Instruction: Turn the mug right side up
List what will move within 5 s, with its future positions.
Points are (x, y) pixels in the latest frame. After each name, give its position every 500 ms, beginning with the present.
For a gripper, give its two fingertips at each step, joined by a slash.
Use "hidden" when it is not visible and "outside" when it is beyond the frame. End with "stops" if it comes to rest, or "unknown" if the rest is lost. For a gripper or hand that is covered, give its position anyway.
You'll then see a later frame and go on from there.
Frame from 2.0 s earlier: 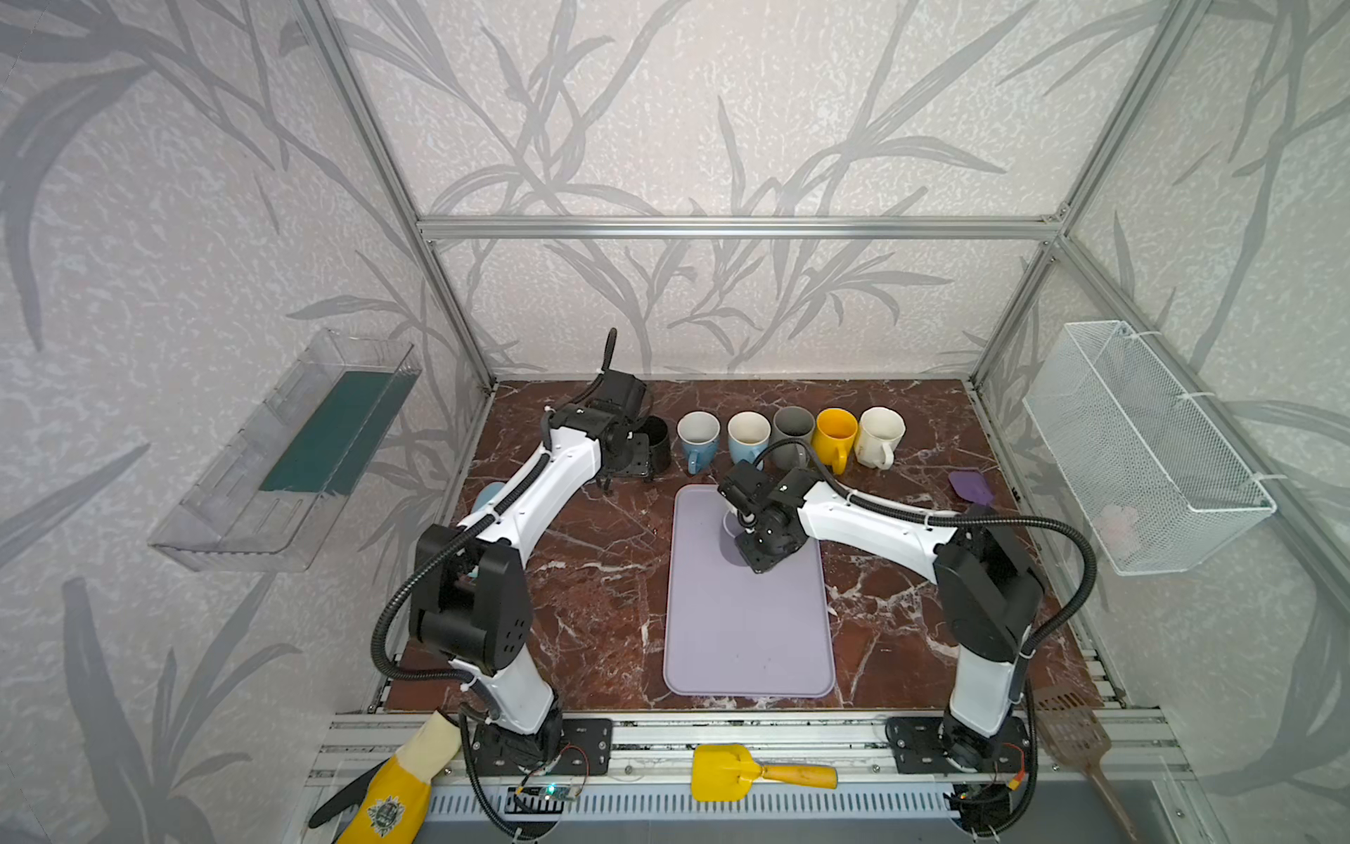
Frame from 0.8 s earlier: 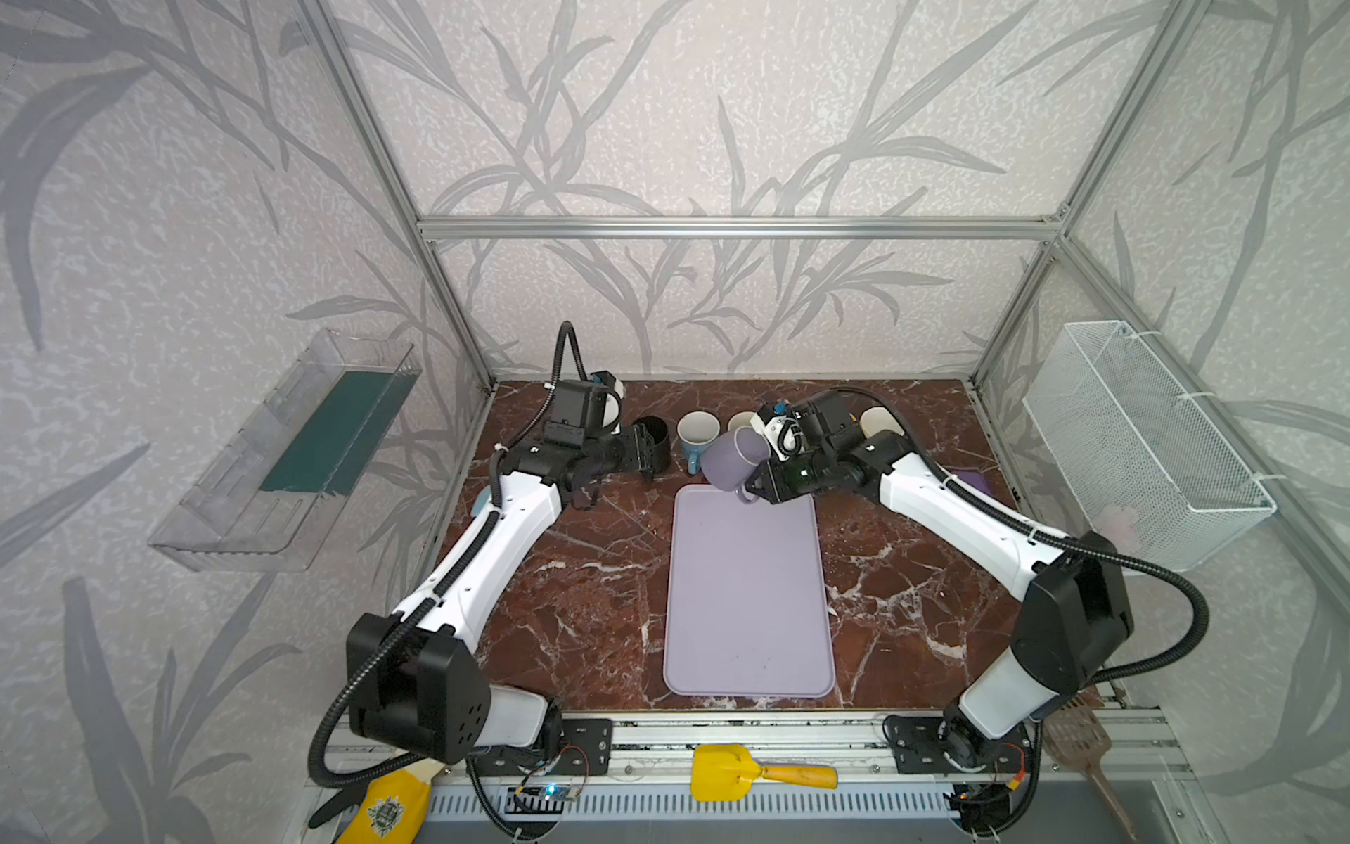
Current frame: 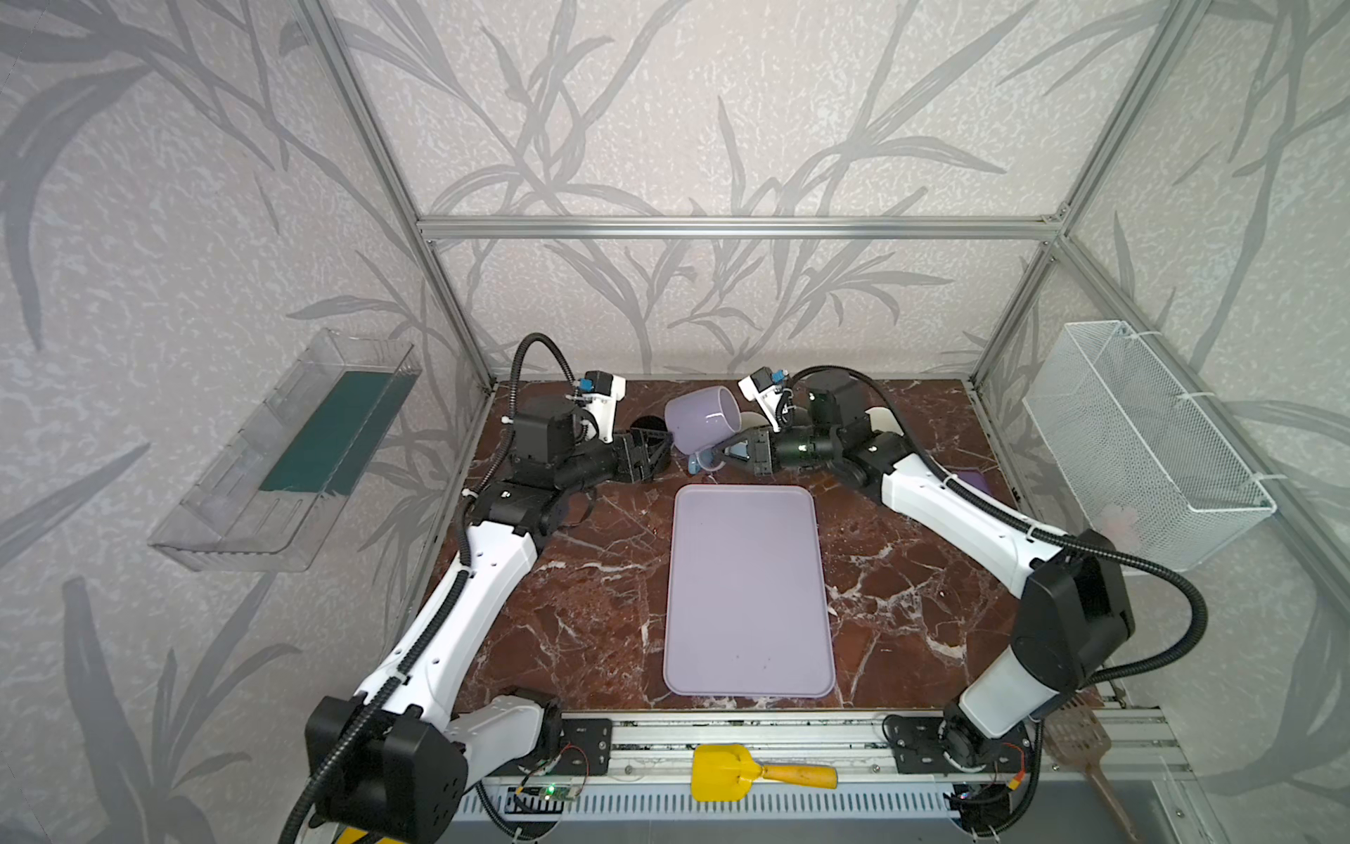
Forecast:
lavender mug: (702, 420) (692, 395) (679, 392) (678, 387) (674, 387) (671, 388) (670, 388) (658, 392) (631, 403) (602, 416) (586, 430)
robot's left gripper: (647, 436)/(670, 437) (665, 435)/(684, 438) (675, 431)/(688, 435) (675, 427)/(683, 431) (672, 426)/(677, 429) (671, 428)/(672, 429) (669, 429)/(671, 430) (663, 426)/(665, 427) (633, 443)/(636, 441) (601, 449)/(605, 447) (579, 465)/(584, 464)
robot's right gripper: (713, 451)/(717, 450) (703, 427)/(705, 427) (690, 431)/(690, 429) (686, 425)/(686, 423) (681, 427)/(680, 425) (677, 429)/(677, 427) (677, 432)/(676, 429) (683, 446)/(684, 442) (712, 440)/(715, 439) stops

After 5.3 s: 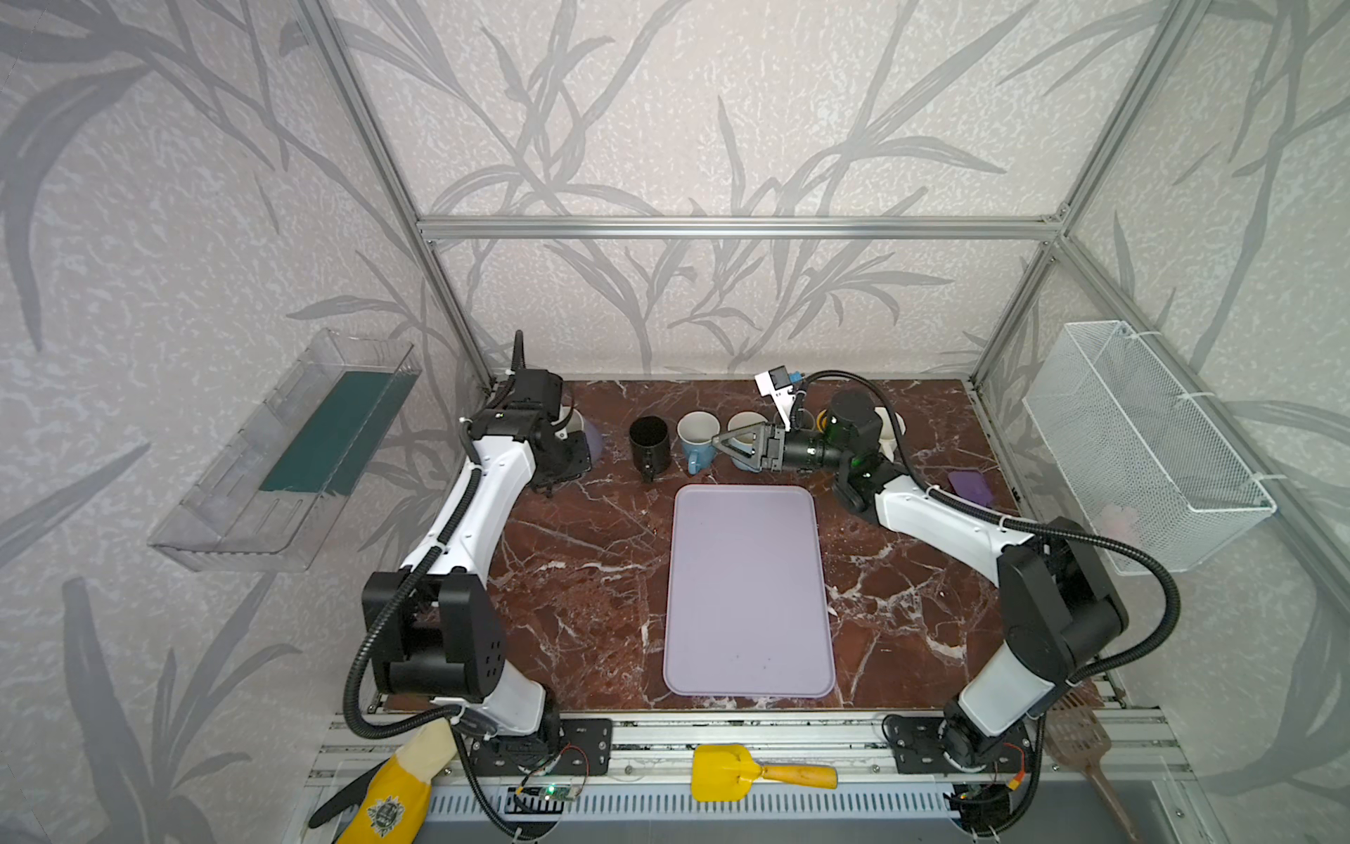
robot's left gripper: (570, 469)/(576, 468) (574, 466)/(579, 465) (575, 469)/(581, 469) (584, 461)/(589, 461) (587, 465)/(593, 466) (589, 465)/(594, 465) (590, 468)/(595, 468) (593, 469)/(598, 469) (589, 469)/(602, 470) (581, 473)/(607, 476) (564, 449)/(594, 451)
robot's right gripper: (713, 441)/(715, 440) (715, 444)/(719, 443) (718, 448)/(722, 447) (725, 450)/(729, 448) (730, 455)/(734, 453) (732, 455)/(736, 452) (734, 456)/(738, 454) (734, 457)/(739, 455) (735, 457)/(740, 454) (737, 458)/(742, 455) (759, 450)/(768, 446)

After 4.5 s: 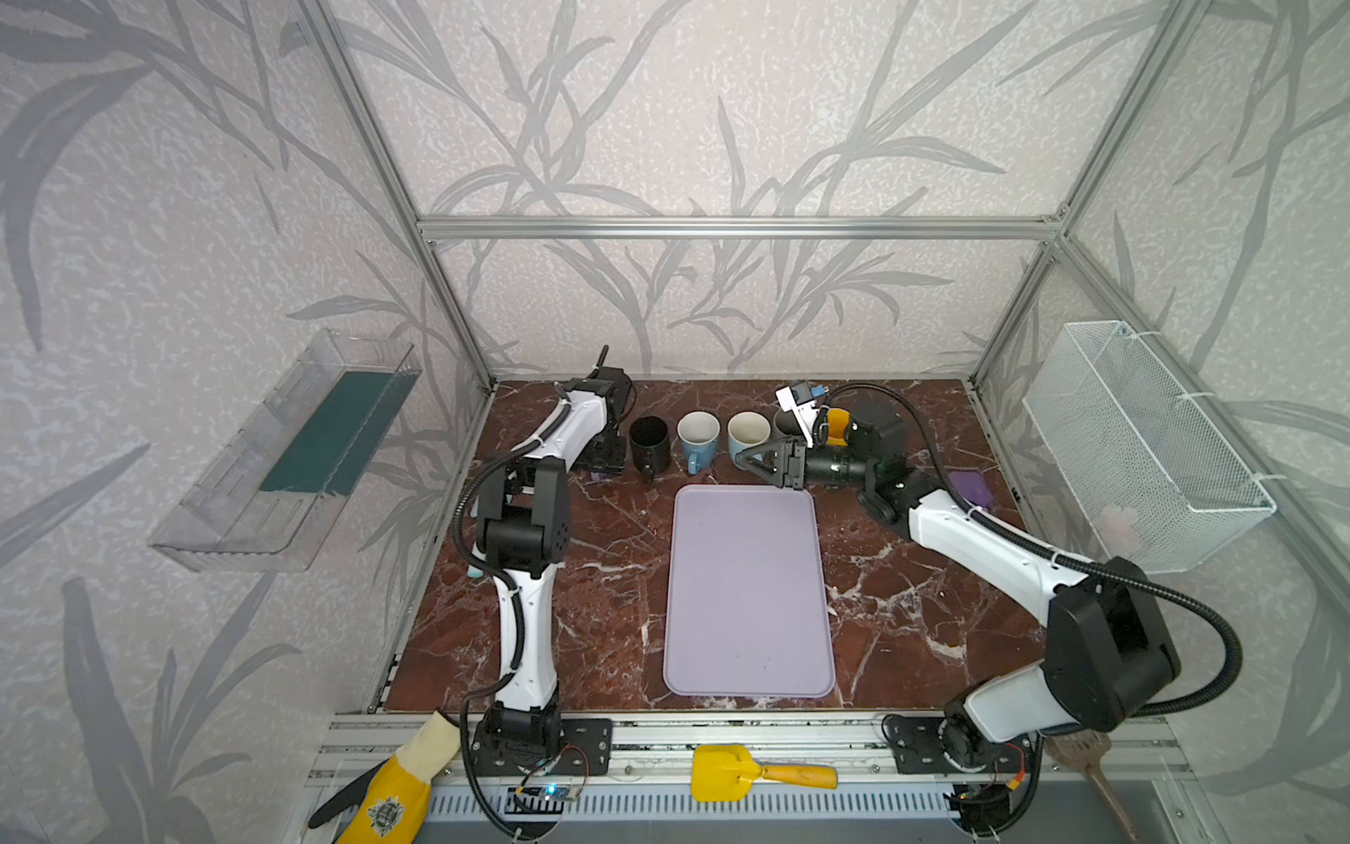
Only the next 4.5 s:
robot's left gripper: (582, 472)/(607, 475) (565, 450)/(595, 452) (543, 445)/(579, 444) (518, 452)/(573, 445) (511, 500)/(564, 488) (508, 504)/(559, 489) (511, 491)/(561, 477) (512, 491)/(563, 477) (517, 503)/(567, 490) (517, 502)/(567, 488)
robot's right gripper: (737, 458)/(742, 455) (755, 453)/(764, 449) (815, 435)/(841, 432) (853, 449)/(902, 449) (880, 465)/(932, 470) (886, 467)/(938, 471) (887, 471)/(941, 472) (878, 492)/(929, 491) (864, 499)/(912, 493) (860, 498)/(907, 490)

